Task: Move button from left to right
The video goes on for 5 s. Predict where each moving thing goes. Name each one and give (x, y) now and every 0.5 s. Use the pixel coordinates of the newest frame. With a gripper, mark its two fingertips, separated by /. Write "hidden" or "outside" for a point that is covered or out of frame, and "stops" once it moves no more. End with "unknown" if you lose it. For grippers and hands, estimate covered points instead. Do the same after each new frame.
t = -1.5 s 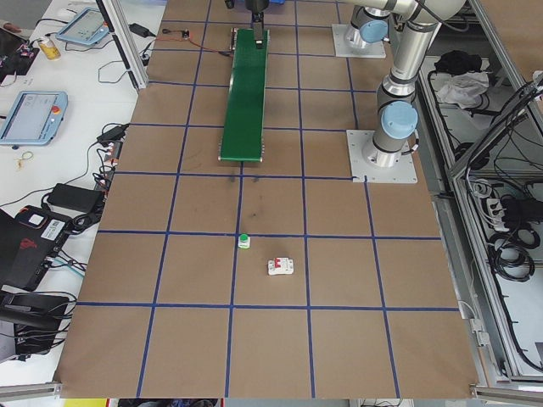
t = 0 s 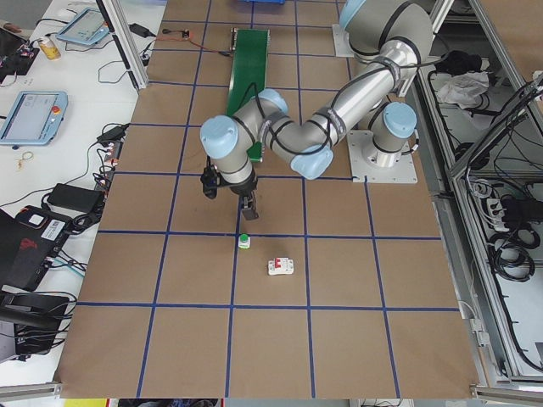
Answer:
green and white push button: (243, 242) (243, 242) (243, 242) (243, 242) (243, 242) (241, 224) (236, 193) (230, 161) (231, 135) (235, 112) (238, 107)
right gripper: (251, 220)/(249, 211) (244, 230)/(244, 222) (237, 241)/(238, 233) (231, 252)/(233, 244) (236, 254)/(239, 245) (236, 235)/(239, 226) (234, 199)/(235, 191) (232, 163)/(230, 156) (234, 133)/(230, 129) (239, 109)/(233, 107) (243, 103)/(236, 102)

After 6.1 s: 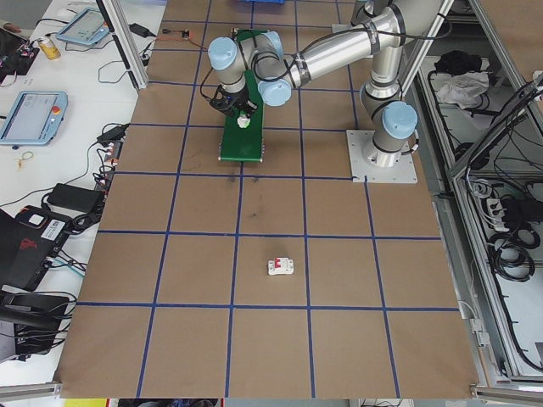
green and white push button: (243, 120) (243, 126) (243, 131) hidden hidden hidden hidden (248, 95) (248, 88) (249, 81) (250, 73)
right gripper: (249, 115)/(240, 116) (249, 120)/(239, 121) (249, 125)/(238, 125) (251, 126)/(238, 126) (254, 127)/(238, 127) (256, 121)/(239, 120) (255, 102)/(246, 98) (254, 82)/(252, 76) (262, 64)/(262, 58) (269, 50)/(269, 45) (270, 46)/(270, 41)

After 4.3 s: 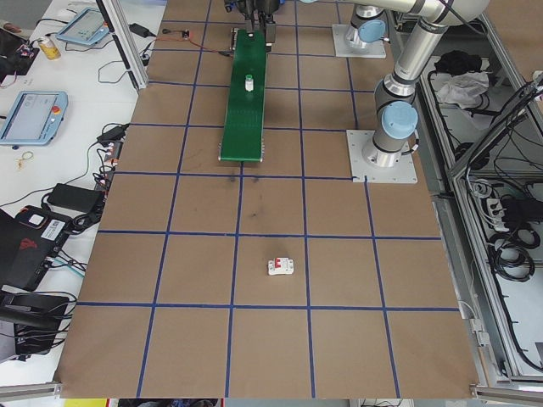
green and white push button: (249, 83) (250, 76) (251, 69) (251, 63) (252, 56) (252, 50) (253, 44) hidden hidden hidden hidden
left gripper: (250, 36)/(250, 31) (249, 35)/(249, 30) (249, 34)/(249, 29) (249, 34)/(249, 29) (249, 34)/(249, 29) (249, 36)/(249, 30) (247, 39)/(249, 33) (246, 32)/(247, 27) (246, 26)/(246, 22) outside outside

